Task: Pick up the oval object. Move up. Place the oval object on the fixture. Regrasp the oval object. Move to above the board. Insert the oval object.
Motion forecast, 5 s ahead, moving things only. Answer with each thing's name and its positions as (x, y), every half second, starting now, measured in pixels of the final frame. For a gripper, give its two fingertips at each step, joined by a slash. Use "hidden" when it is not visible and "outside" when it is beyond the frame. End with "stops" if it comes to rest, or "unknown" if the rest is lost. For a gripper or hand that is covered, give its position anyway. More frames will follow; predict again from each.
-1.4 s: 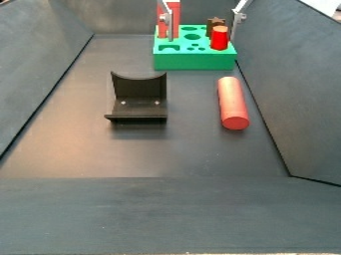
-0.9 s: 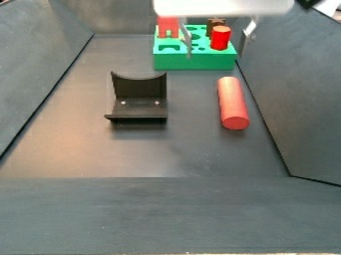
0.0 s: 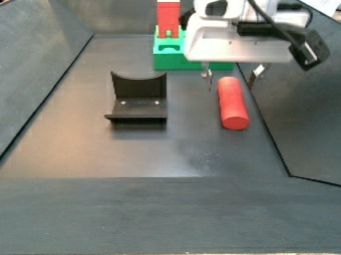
red oval peg: (233, 103) (234, 104) (235, 105) (237, 106) (240, 101) (244, 87) (249, 69) (256, 50) (257, 32) (246, 23) (227, 20)
gripper: (209, 89)/(246, 89) (211, 103)/(246, 104) (223, 107)/(238, 108) (226, 109)/(242, 109) (226, 105)/(242, 105) (230, 91)/(247, 91) (232, 77)/(249, 77) (237, 56)/(256, 57) (244, 31)/(264, 32) (231, 29)/(252, 30) (212, 27)/(233, 28)

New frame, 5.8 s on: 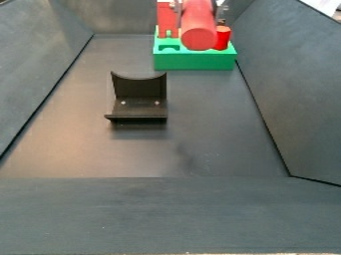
red oval peg: (198, 21) (179, 23) (162, 26) (147, 29) (138, 36) (140, 69) (138, 78) stops
gripper: (183, 26)/(204, 27) (166, 24)/(187, 26) (150, 22)/(171, 23) (133, 22)/(154, 23) (128, 34)/(148, 34) (129, 66)/(147, 65) (129, 83)/(146, 83) (119, 83)/(156, 83) (113, 59)/(154, 59) (114, 39)/(158, 37) (139, 40)/(182, 38)

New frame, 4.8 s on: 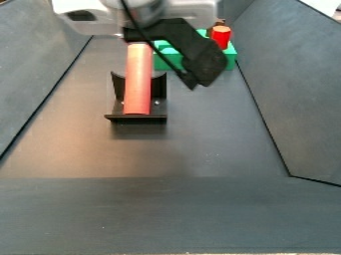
gripper: (129, 40)/(173, 38) (152, 40)/(195, 38) (174, 50)/(211, 53) (177, 50)/(209, 56) (180, 52)/(205, 59) (183, 53)/(198, 60) (186, 56)/(192, 58) (180, 56)/(182, 57) (167, 57)/(166, 57) (157, 57)/(154, 57) (149, 57)/(145, 57)

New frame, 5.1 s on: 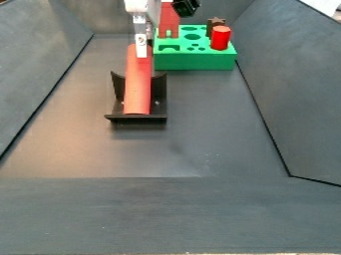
red oval peg: (137, 79) (137, 79) (137, 79) (137, 79) (137, 79) (137, 79) (137, 79) (137, 79) (136, 76) (129, 58) (116, 32)
gripper: (148, 57)/(143, 57) (142, 57)/(136, 57) (141, 57)/(135, 57) (141, 57)/(135, 57) (141, 57)/(135, 57) (141, 57)/(135, 57) (141, 57)/(135, 57) (141, 57)/(135, 57) (141, 57)/(135, 57) (130, 41)/(127, 39) (118, 12)/(114, 7)

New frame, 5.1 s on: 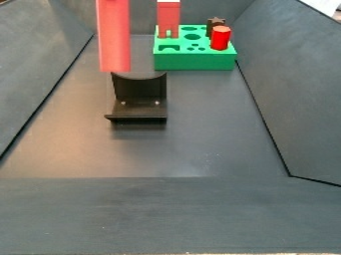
red oval peg: (113, 27) (123, 16) (133, 5) hidden hidden hidden hidden hidden hidden (196, 1) (195, 2)
gripper: (115, 6)/outside outside outside outside outside outside outside outside outside outside outside

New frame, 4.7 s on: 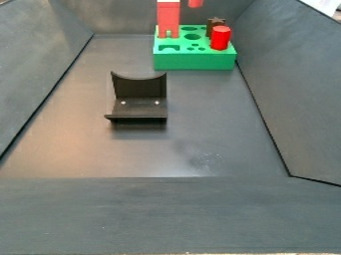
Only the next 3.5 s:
red oval peg: (196, 1) (194, 3) (188, 3) (188, 4) (190, 6) (191, 8) (191, 11) (189, 13)

